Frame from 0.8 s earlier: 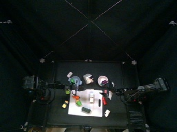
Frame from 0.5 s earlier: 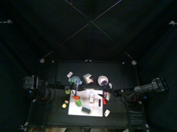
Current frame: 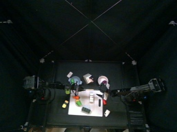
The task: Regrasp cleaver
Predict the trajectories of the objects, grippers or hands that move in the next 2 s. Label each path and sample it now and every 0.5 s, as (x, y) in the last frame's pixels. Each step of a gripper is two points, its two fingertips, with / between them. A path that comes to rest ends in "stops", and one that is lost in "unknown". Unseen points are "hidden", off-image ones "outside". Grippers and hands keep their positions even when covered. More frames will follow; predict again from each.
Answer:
right gripper: (96, 94)/(98, 88) (95, 94)/(97, 88) (95, 93)/(97, 89) (95, 91)/(96, 90) (95, 92)/(95, 91)

